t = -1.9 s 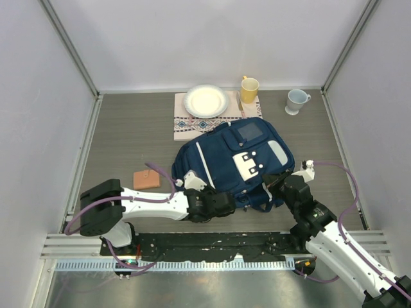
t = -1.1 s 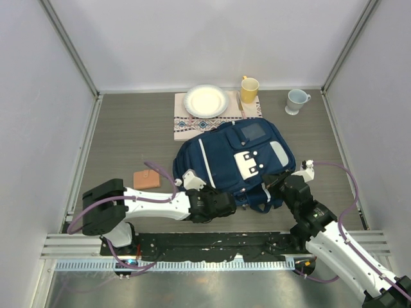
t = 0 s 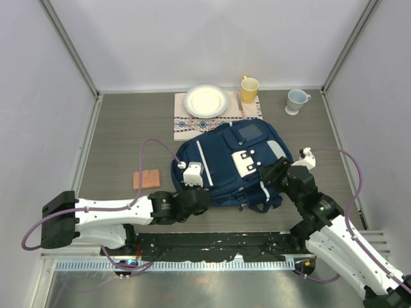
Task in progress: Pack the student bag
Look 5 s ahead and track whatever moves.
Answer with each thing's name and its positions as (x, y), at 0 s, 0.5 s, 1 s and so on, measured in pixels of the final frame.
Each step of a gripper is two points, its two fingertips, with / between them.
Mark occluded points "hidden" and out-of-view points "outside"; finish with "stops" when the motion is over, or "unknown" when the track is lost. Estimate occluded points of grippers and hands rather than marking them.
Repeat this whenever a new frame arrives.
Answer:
navy blue backpack: (233, 164) (234, 164) (238, 164) (242, 165) (247, 167) (248, 168) (252, 169) (244, 168) stops
robot's left gripper: (205, 193)/(206, 193) (213, 195)/(213, 195) (221, 194)/(222, 195) (213, 189)/(214, 189) (196, 170)/(196, 170) (199, 156)/(200, 156) (203, 155)/(203, 155) (202, 177)/(202, 178) (188, 172)/(200, 176) (135, 178)/(155, 167) (120, 194)/(134, 176)
robot's right gripper: (261, 169)/(271, 174) (241, 175)/(249, 181) (234, 183)/(235, 183) (244, 182)/(244, 182) (251, 186)/(252, 187) (255, 187)/(256, 187) (258, 188)/(258, 188) (261, 178)/(264, 179) (247, 168)/(259, 170) (220, 181)/(233, 178) (185, 177)/(194, 177)

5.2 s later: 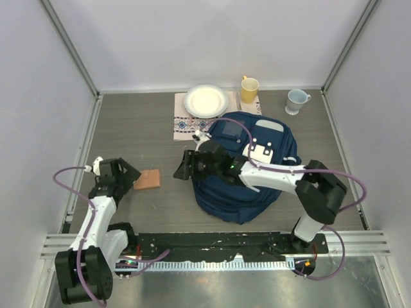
tan leather wallet: (146, 179) (146, 179) (149, 178) (151, 177) (151, 176) (152, 176) (151, 174) (154, 176) (168, 157) (181, 154) (184, 154)
robot's left gripper: (124, 191)/(137, 174) (133, 188)/(147, 173) (138, 186)/(150, 172) (139, 185)/(150, 171) (139, 185)/(150, 171) (140, 185)/(151, 171) (141, 183)/(152, 171) (141, 184)/(152, 171) (144, 164)/(154, 155) (162, 157)/(164, 150) (176, 160)/(176, 155)
robot's right gripper: (175, 177)/(184, 176) (161, 179)/(171, 179) (156, 178)/(163, 178) (156, 178)/(163, 178) (158, 174)/(165, 175) (159, 176)/(164, 176) (157, 173)/(160, 174) (161, 175)/(161, 175) (177, 157)/(177, 157) (193, 156)/(193, 156) (195, 155)/(195, 155)

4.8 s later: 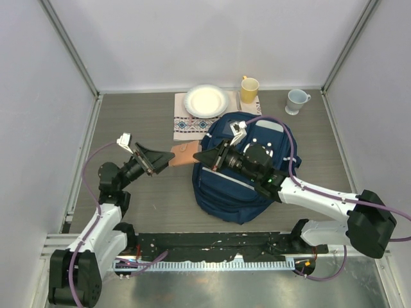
tan leather wallet: (184, 153) (183, 154) (184, 157) (179, 166) (179, 180) (180, 183) (186, 185) (203, 187) (218, 179) (226, 178) (223, 178)
robot's left gripper: (173, 159)/(173, 154) (179, 158)/(178, 154) (180, 156)/(180, 155) (173, 164)/(174, 164) (174, 179)/(175, 179) (176, 182)/(177, 182) (182, 183)/(183, 183) (199, 186)/(200, 185) (218, 176)/(219, 175) (226, 175)/(229, 171) (217, 177)/(222, 172)
robot's right gripper: (195, 156)/(195, 156) (194, 156)/(194, 156) (195, 160)/(201, 159) (222, 181)/(234, 174) (217, 195)/(228, 184) (223, 189)/(226, 186) (224, 183)/(225, 182) (223, 170)/(224, 169) stops

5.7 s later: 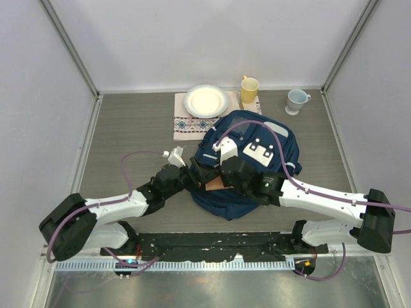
navy blue backpack: (245, 164) (245, 164) (245, 164) (246, 163) (247, 162) (246, 162) (245, 162) (243, 162) (243, 163) (242, 168) (231, 170)
robot's left gripper: (206, 179)/(217, 173) (205, 185)/(214, 182) (214, 182)/(214, 181) (223, 170)/(223, 170) (222, 172)/(227, 168) (207, 176)/(216, 171) (179, 155)/(195, 149) (193, 159)/(207, 155) (206, 158)/(214, 155) (208, 172)/(210, 171) (209, 197)/(211, 197)
robot's right gripper: (221, 169)/(222, 168) (221, 169)/(222, 168) (220, 169)/(221, 168) (220, 169)/(221, 169) (221, 168)/(223, 167) (221, 171)/(222, 170) (221, 179)/(235, 175) (259, 168)/(273, 175) (257, 172)/(269, 179) (265, 175)/(267, 176) (252, 168)/(254, 168)

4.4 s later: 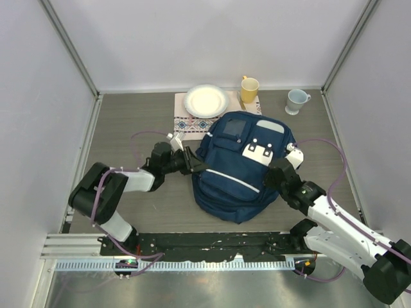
navy blue backpack: (242, 166) (233, 170) (219, 168) (210, 166) (211, 162) (211, 162) (211, 162) (211, 162) (211, 162) (211, 162) (205, 163)
robot's left gripper: (208, 168)/(209, 168) (209, 195)/(211, 195) (209, 199)/(212, 198) (213, 191)/(216, 190) (217, 185)/(219, 184) (218, 184)/(220, 184) (218, 184)/(220, 183) (218, 184)/(220, 183) (217, 183)/(219, 182) (216, 182)/(218, 181) (202, 183)/(204, 182)
robot's right gripper: (264, 176)/(266, 176) (254, 169)/(256, 169) (230, 152)/(234, 152) (238, 153)/(251, 153) (217, 198)/(228, 196) (220, 198)/(228, 198) (222, 197)/(228, 197) (218, 198)/(222, 198) (221, 196)/(222, 197) (220, 195)/(221, 195) (217, 193)/(218, 193)

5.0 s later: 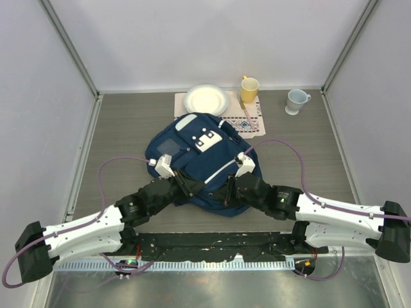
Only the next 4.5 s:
navy blue backpack: (204, 164) (196, 165) (196, 166) (198, 168) (198, 168) (198, 168) (199, 167) (199, 167) (190, 173) (181, 177)
robot's left gripper: (201, 183)/(203, 182) (186, 184)/(188, 183) (177, 184)/(179, 184) (170, 184)/(181, 179) (159, 183)/(169, 172) (170, 194)/(182, 182) (185, 198)/(198, 185) (190, 193)/(193, 189) (169, 191)/(169, 190) (155, 194)/(155, 193)
robot's right gripper: (217, 193)/(218, 193) (231, 185)/(232, 185) (237, 182)/(238, 182) (240, 181)/(241, 181) (240, 181)/(242, 181) (240, 183)/(241, 182) (240, 183)/(241, 182) (241, 181)/(243, 181) (236, 182)/(238, 181) (224, 180)/(225, 180)

